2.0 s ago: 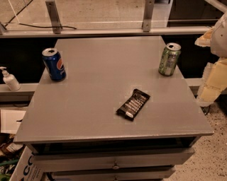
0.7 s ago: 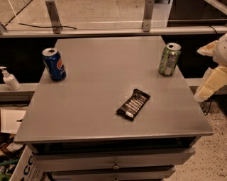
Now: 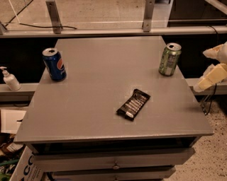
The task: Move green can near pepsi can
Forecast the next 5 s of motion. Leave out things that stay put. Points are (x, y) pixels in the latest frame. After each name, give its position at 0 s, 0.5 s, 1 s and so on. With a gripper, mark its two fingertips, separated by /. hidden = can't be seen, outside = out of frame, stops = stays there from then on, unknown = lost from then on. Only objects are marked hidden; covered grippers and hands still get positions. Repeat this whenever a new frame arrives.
green soda can: (170, 59) (170, 59) (170, 59) (170, 59) (170, 59) (169, 59) (168, 59) (157, 57) (147, 55) (144, 54) (128, 51)
robot gripper: (195, 89)/(204, 53) (191, 83)/(202, 53) (184, 78)/(195, 53) (175, 77)/(186, 54) (166, 76)/(176, 54) (161, 68)/(170, 52) (160, 62)/(167, 52) (150, 59)/(156, 50) (139, 57)/(146, 47) (137, 56)/(143, 46) (120, 53)/(126, 43)

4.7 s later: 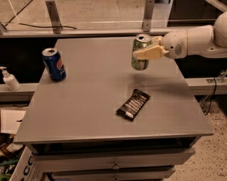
green soda can: (142, 52) (121, 50) (104, 51) (90, 55) (83, 56) (80, 57) (77, 60) (74, 63) stops
robot gripper: (134, 54)/(141, 45) (113, 52)/(119, 42) (96, 54)/(102, 44) (82, 58)/(87, 48) (75, 59)/(80, 49) (72, 60)/(76, 50) (70, 63)/(74, 53) (67, 66)/(70, 56) (66, 67)/(69, 57) (66, 67)/(69, 57) (65, 69)/(70, 55)

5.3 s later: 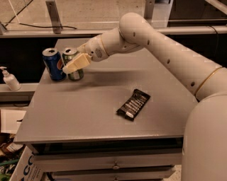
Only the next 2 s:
robot gripper: (64, 70)/(70, 53) (65, 67)/(73, 51) (77, 65)/(89, 52) (78, 64)/(89, 50) (82, 62)/(91, 47)

